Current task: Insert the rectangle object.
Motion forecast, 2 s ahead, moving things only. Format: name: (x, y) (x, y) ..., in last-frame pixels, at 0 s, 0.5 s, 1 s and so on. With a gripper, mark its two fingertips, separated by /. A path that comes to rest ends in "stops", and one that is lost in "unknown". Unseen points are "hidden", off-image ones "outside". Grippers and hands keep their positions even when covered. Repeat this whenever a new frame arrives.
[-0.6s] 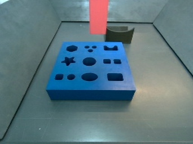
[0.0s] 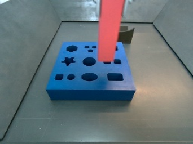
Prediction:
red rectangular peg: (109, 28) (123, 46) (122, 52) (116, 57) (115, 69)
robot gripper: (98, 18)/(123, 17) (114, 38)/(138, 38) (114, 44)/(137, 44) (107, 50)/(130, 51) (106, 62)/(128, 63)

